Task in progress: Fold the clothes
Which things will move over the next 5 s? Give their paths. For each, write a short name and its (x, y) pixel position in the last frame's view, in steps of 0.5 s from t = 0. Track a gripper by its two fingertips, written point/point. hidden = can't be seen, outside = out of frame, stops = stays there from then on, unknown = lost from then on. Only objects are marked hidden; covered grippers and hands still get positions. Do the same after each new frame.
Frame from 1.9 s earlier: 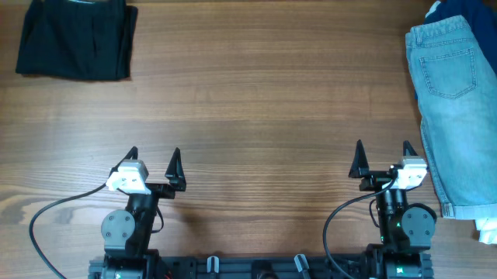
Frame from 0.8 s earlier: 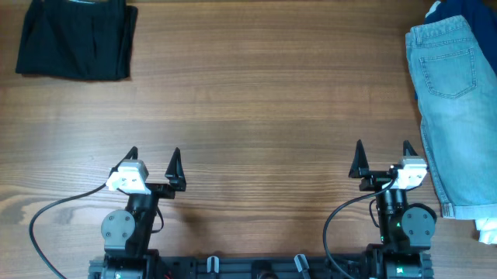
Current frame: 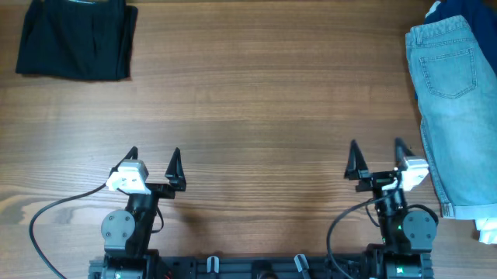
robot's right gripper: (353, 142)/(392, 139) (360, 143)/(378, 134) (378, 107)/(415, 105) (379, 40)/(420, 46) (387, 33)/(427, 35) (397, 46)/(436, 48) (402, 48)/(439, 50) (401, 56)/(437, 58) (410, 56)/(437, 57) (421, 57)/(423, 58) (423, 56)/(425, 57)

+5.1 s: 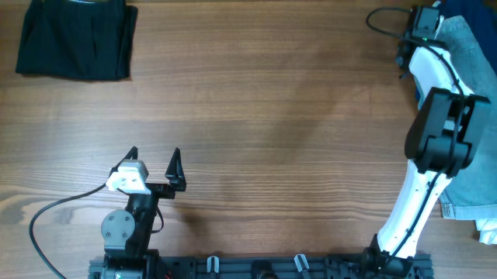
light blue denim shorts: (461, 120) (463, 122) (423, 118) (333, 101) (274, 128) (262, 136) (262, 136) (262, 136) (262, 135) (262, 132) (263, 125)
robot's right gripper: (425, 54)/(427, 55) (438, 43)/(441, 44) (361, 34)/(363, 34) (257, 62)/(259, 62) (192, 120)/(195, 119) (225, 103)/(253, 99) (304, 123)/(305, 123) (341, 138)/(342, 139) (347, 143)/(350, 144) (345, 129)/(346, 129) (343, 91)/(343, 91)

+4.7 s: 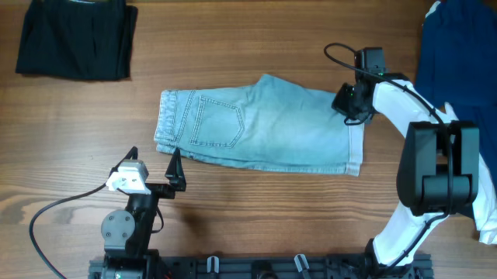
robot's right gripper: (344, 109)/(344, 109) (345, 88)/(349, 91) (306, 54)/(311, 56) (223, 80)/(224, 80) (197, 112)/(197, 112) (203, 116)/(203, 116) (192, 72)/(198, 73) (185, 109)/(186, 110) (215, 83)/(217, 83) (303, 62)/(340, 72) (375, 54)/(411, 75)

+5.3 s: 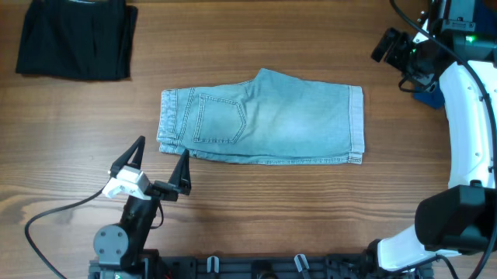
light blue denim shorts: (263, 120) (263, 120) (263, 120) (263, 120) (263, 120) (279, 120) (274, 116) (260, 111) (247, 106) (245, 99) (239, 99)
robot's left gripper: (142, 138)/(184, 150) (144, 114)/(185, 116) (148, 109)/(181, 104) (146, 113)/(173, 108) (156, 123)/(181, 117) (179, 122)/(203, 119) (197, 128)/(197, 128) (174, 131)/(174, 131) (154, 106)/(155, 106) (179, 87)/(179, 87) (164, 85)/(165, 84)
robot's right gripper: (375, 52)/(410, 73) (372, 50)/(406, 71) (371, 50)/(406, 71) (371, 50)/(406, 71) (371, 50)/(406, 71) (371, 50)/(406, 71) (371, 51)/(406, 71) (357, 60)/(391, 79) (321, 95)/(331, 99) (316, 114)/(322, 117) (316, 113)/(322, 115)

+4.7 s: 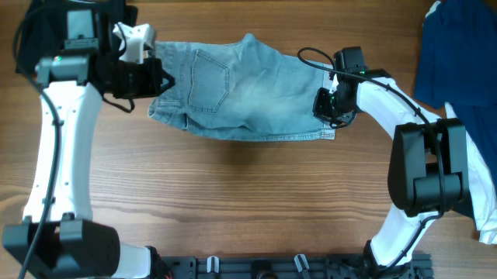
light blue denim shorts: (241, 92) (237, 104) (226, 106) (221, 105) (219, 103) (223, 103) (244, 101) (264, 99) (266, 99) (269, 101) (270, 102)
robot's left gripper: (171, 82)/(171, 81) (161, 96)/(162, 96) (140, 101)/(141, 100) (130, 90)/(131, 89) (171, 72)/(172, 72) (209, 79)/(210, 79) (239, 80)/(240, 80) (258, 83)/(259, 83) (267, 83)/(267, 83) (287, 88)/(288, 88) (286, 90)/(287, 91)
robot's right gripper: (316, 114)/(322, 116) (316, 112)/(322, 114) (314, 116)/(320, 118) (312, 117)/(319, 119) (308, 106)/(316, 109) (309, 105)/(312, 106) (304, 108)/(305, 109) (307, 111)/(307, 111) (308, 111)/(308, 111) stops

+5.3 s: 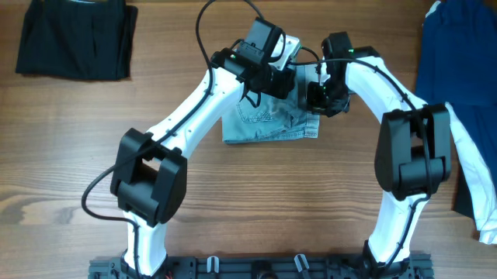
light blue denim shorts: (270, 102) (281, 102) (281, 102) (281, 102) (283, 101) (286, 98) (287, 98) (287, 98) (287, 98) (268, 87) (244, 72)
robot's left gripper: (287, 83)/(295, 86) (270, 74)/(301, 86) (247, 75)/(264, 77) (255, 81)/(265, 82) (252, 87)/(252, 87) (225, 80)/(227, 80) (220, 82)/(230, 82) (208, 95)/(238, 92) (226, 100)/(252, 96) (264, 103)/(267, 103) (230, 78)/(230, 78)
robot's right gripper: (316, 112)/(316, 112) (327, 88)/(345, 92) (318, 83)/(337, 87) (314, 94)/(323, 96) (319, 93)/(319, 93) (323, 93)/(328, 94) (320, 98)/(353, 104) (323, 72)/(361, 78) stops

